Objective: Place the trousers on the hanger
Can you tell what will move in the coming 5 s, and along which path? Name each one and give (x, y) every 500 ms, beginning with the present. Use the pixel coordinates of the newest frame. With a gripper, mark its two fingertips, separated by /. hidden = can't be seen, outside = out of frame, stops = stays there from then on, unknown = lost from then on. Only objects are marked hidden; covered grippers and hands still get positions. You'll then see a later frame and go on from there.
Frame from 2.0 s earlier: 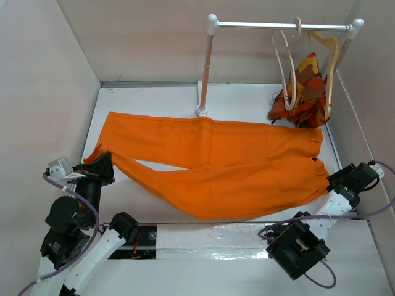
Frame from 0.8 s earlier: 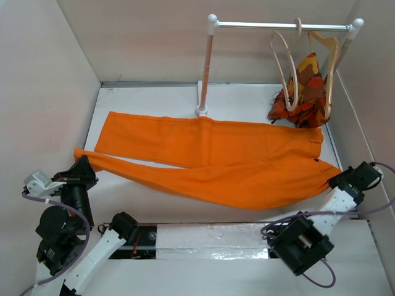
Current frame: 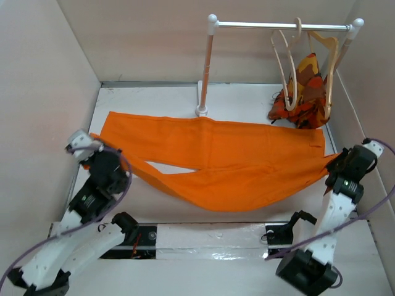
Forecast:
orange trousers: (217, 159) (212, 148) (213, 146) (214, 143) stops
robot's left gripper: (97, 140)/(99, 138) (85, 125)/(87, 123) (87, 122)/(88, 120) (91, 119)/(93, 117) (91, 118)/(100, 110) (93, 126)/(101, 119) (103, 129)/(111, 123) (105, 126)/(111, 120) (108, 123)/(110, 122) (105, 123)/(106, 121) (93, 117)/(95, 115)
robot's right gripper: (337, 164)/(337, 164) (332, 140)/(332, 140) (323, 126)/(323, 126) (317, 124)/(317, 124) (310, 114)/(322, 123) (302, 130)/(302, 130) (272, 148)/(275, 149) (258, 155)/(262, 154) (257, 155)/(260, 155) (257, 155)/(261, 155) (258, 152)/(262, 151)

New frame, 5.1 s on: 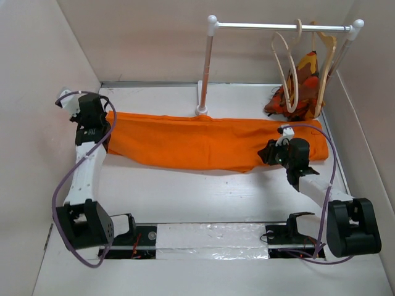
robot's left gripper: (90, 116)/(92, 114) (92, 115)/(94, 114) (97, 105)/(99, 104) (98, 120)/(107, 112) (106, 142)/(109, 138) (107, 156)/(111, 148) (111, 148)/(112, 146) (113, 145)/(113, 143) (112, 144)/(113, 142) (101, 127)/(102, 125) (91, 118)/(92, 116)
robot's right gripper: (258, 151)/(261, 151) (257, 151)/(260, 150) (252, 155)/(256, 154) (251, 154)/(254, 154) (255, 148)/(256, 148) (253, 151)/(259, 149) (281, 158)/(296, 163) (307, 161)/(318, 173) (312, 158)/(312, 159) (329, 138)/(329, 138) (335, 137)/(335, 137)

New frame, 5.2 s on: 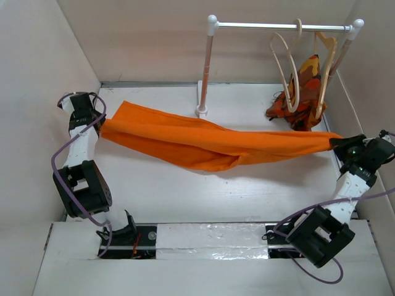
orange trousers: (213, 141) (214, 128) (214, 139) (215, 144) (215, 145) (213, 147) (211, 156) (203, 160) (199, 155) (206, 148) (209, 147)
robot's left gripper: (98, 121)/(100, 119) (102, 79)/(103, 77) (114, 132)/(116, 130) (102, 133)/(108, 124) (114, 145)/(121, 134) (119, 138)/(120, 136) (97, 158)/(98, 156) (112, 140)/(114, 137) (175, 167)/(176, 166) (198, 177)/(200, 177) (241, 180)/(245, 180)
robot's right gripper: (334, 140)/(334, 140) (338, 138)/(338, 138) (333, 146)/(333, 146) (333, 151)/(333, 151) (332, 151)/(332, 151) (333, 150)/(333, 150) (329, 153)/(329, 153) (310, 147)/(310, 147) (248, 132)/(248, 132) (263, 91)/(263, 91) (279, 82)/(279, 82)

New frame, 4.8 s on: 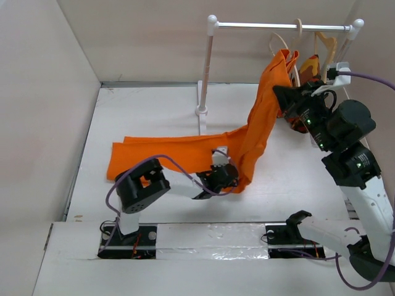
orange trousers: (210, 143) (208, 152) (196, 159) (181, 170) stops
beige plastic hanger: (288, 68) (287, 67) (288, 67) (286, 67) (287, 67) (286, 67) (287, 67) (286, 67) (287, 68) (289, 70) (273, 107)
robot's left gripper: (231, 176)/(233, 176) (204, 147)/(214, 145) (130, 130)/(134, 127) (104, 145)/(114, 138) (159, 153)/(167, 150) (202, 177)/(206, 178) (203, 189)/(205, 190) (201, 189)/(204, 190) (193, 188)/(197, 188) (196, 180)/(205, 182) (216, 154)/(230, 158)
robot's right gripper: (277, 84)/(277, 84) (266, 85)/(266, 85) (180, 108)/(180, 108) (123, 189)/(134, 173) (195, 157)/(195, 157) (228, 203)/(228, 203) (257, 144)/(257, 144) (300, 71)/(325, 69) (292, 83)/(294, 83) (298, 80)/(298, 80) (280, 130)/(280, 130)

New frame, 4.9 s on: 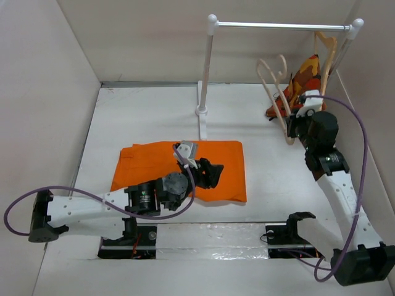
orange trousers: (181, 170) (181, 170) (181, 170) (181, 170) (181, 170) (181, 170) (181, 170) (181, 170) (196, 169) (208, 169) (213, 169)
beige plastic hanger: (278, 100) (255, 138) (251, 143) (252, 146) (236, 162) (243, 171) (243, 173) (239, 174) (227, 171) (213, 172) (209, 172)
robot's left gripper: (210, 162)/(222, 166) (236, 127)/(251, 131) (247, 122)/(260, 126) (248, 122)/(251, 123) (235, 138)/(238, 138) (236, 150)/(239, 149) (230, 156)/(232, 155) (227, 157)/(229, 156) (215, 154)/(218, 153) (200, 156)/(202, 155) (194, 155)/(197, 155)
robot's right gripper: (287, 117)/(287, 117) (266, 153)/(266, 153) (261, 159)/(261, 159) (255, 164)/(264, 162) (255, 167)/(269, 162) (255, 165)/(255, 165) (244, 170)/(251, 168) (236, 174)/(243, 172) (253, 165)/(253, 165) (271, 165)/(271, 165) (276, 164)/(276, 164)

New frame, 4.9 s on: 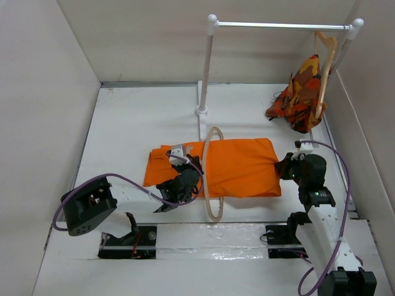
orange trousers: (213, 169) (212, 169) (207, 170) (209, 169) (213, 171) (210, 165) (208, 161) (209, 160) (223, 150) (237, 134) (251, 116)
beige plastic hanger: (210, 172) (207, 172) (206, 171) (213, 165) (221, 166) (222, 157) (222, 153) (223, 150) (237, 129) (249, 107) (262, 86)
robot's left gripper: (195, 156)/(197, 155) (192, 154)/(195, 154) (199, 152)/(201, 151) (209, 140)/(212, 140) (220, 144)/(223, 144) (222, 142)/(225, 142) (229, 131)/(242, 133) (214, 110)/(234, 113) (179, 128)/(195, 129) (171, 142)/(186, 142) (178, 153)/(192, 155)
robot's right gripper: (277, 163)/(277, 163) (276, 164)/(276, 164) (273, 163)/(278, 162) (251, 153)/(251, 153) (212, 178)/(223, 170) (217, 174)/(217, 173) (219, 173)/(220, 173) (219, 172)/(221, 171) (240, 139)/(241, 139) (252, 116)/(254, 116) (266, 86)/(268, 87)

